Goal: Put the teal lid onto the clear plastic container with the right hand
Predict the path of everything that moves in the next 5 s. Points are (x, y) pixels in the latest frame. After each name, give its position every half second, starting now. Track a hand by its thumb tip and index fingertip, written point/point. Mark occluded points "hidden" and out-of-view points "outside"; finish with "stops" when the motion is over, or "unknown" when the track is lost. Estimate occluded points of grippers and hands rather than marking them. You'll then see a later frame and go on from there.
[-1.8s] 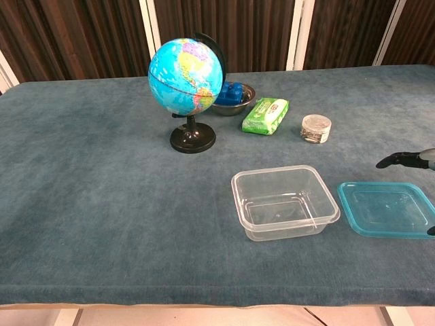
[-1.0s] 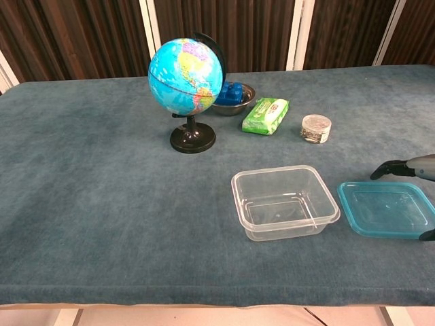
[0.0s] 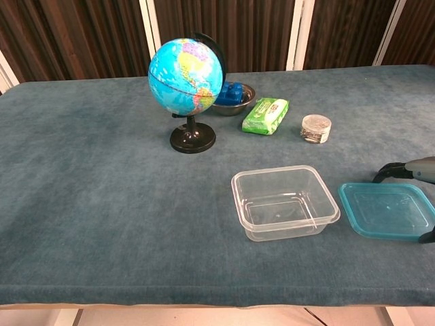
teal plastic lid: (390, 211) (388, 194) (375, 170) (330, 163) (290, 187) (288, 194) (286, 195) (291, 193) (292, 193) (291, 195) (285, 199)
right robot hand: (419, 240)/(373, 182) (417, 223)/(374, 164) (405, 201)/(361, 139) (361, 194)/(315, 130) (322, 217)/(275, 153) (319, 221)/(275, 159) (317, 223)/(273, 161) (321, 222)/(278, 160) (322, 223)/(279, 161) (320, 224)/(279, 162) (314, 228)/(273, 166)

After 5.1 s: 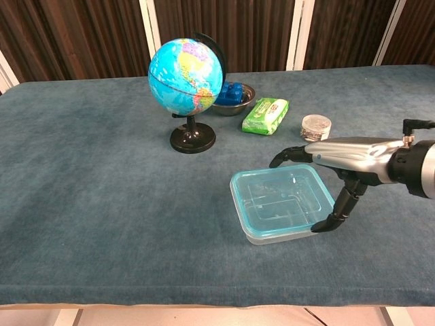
right robot hand: (312, 230)/(271, 166) (311, 232)/(269, 168) (320, 225)/(276, 162) (319, 206)/(280, 167) (303, 207)/(273, 177) (280, 207)/(256, 180) (270, 215)/(248, 187) (268, 217)/(247, 190) (268, 219)/(250, 193) (272, 219)/(263, 196) (287, 204)/(264, 171)

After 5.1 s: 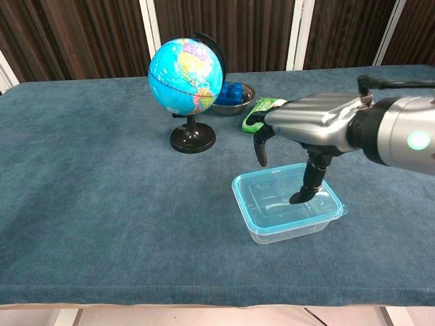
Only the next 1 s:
right robot hand: (290, 201)/(264, 166) (349, 174)/(296, 88) outside

